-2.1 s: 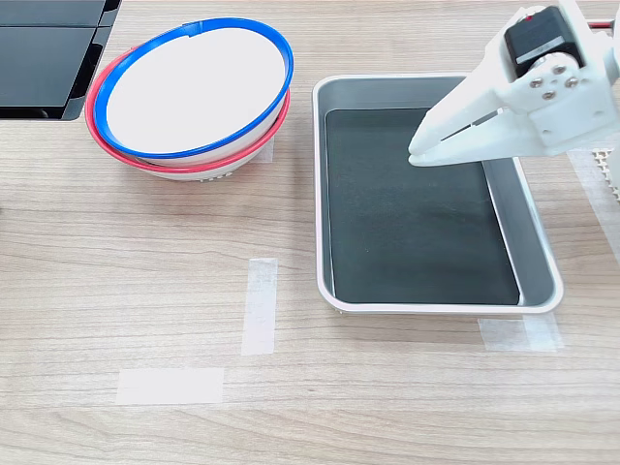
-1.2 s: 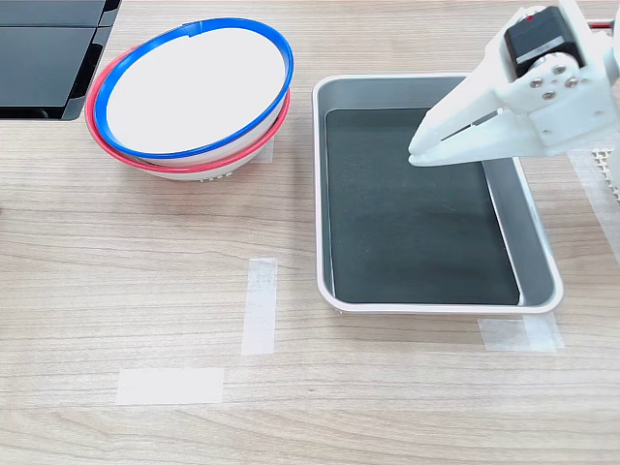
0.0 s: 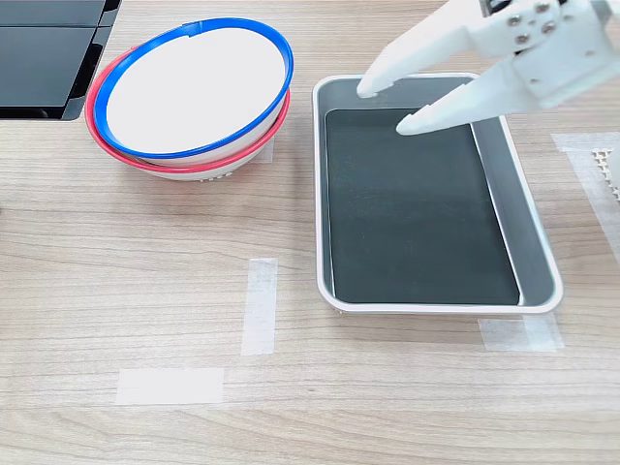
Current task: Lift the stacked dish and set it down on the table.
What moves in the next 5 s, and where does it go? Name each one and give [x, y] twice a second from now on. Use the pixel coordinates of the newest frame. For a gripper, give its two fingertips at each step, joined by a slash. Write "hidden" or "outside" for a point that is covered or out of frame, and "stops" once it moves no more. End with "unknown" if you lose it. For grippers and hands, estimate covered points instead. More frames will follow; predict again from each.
white bowl with blue rim: [193, 93] [193, 93] [189, 90] [185, 85] [181, 81] [181, 89] [183, 99] [179, 92] [154, 88] [97, 89] [115, 189]
white robot gripper: [359, 93]/[398, 130] [272, 80]/[323, 117] [254, 75]/[296, 106] [254, 73]/[281, 96] [253, 70]/[266, 86] [256, 65]/[276, 83] [260, 58]/[291, 81] [260, 81]/[278, 104] [249, 92]/[259, 115] [222, 85]/[231, 110] [243, 160]/[257, 177]

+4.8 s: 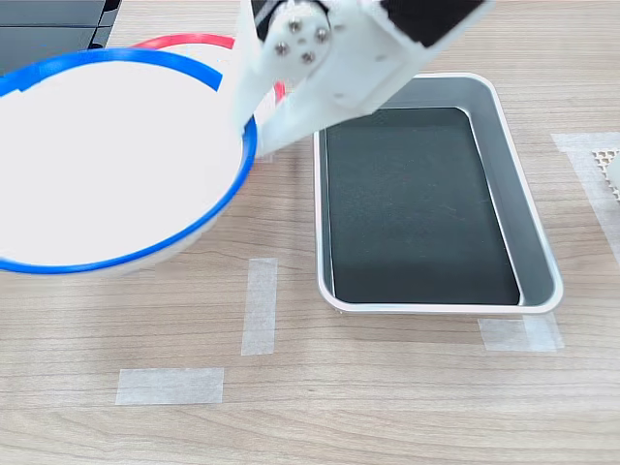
white bowl with blue rim: [105, 164] [131, 227] [137, 273] [134, 287] [147, 276] [147, 277] [135, 315] [141, 311] [150, 307] [157, 305] [158, 305]
white robot gripper: [238, 134]/[252, 155] [251, 198]/[266, 211] [248, 246]/[263, 254] [248, 261]/[263, 270] [255, 269]/[268, 281] [255, 269]/[268, 284] [252, 278]/[265, 293] [257, 272]/[270, 287] [242, 253]/[278, 267] [243, 218]/[305, 231] [311, 185]/[348, 197]

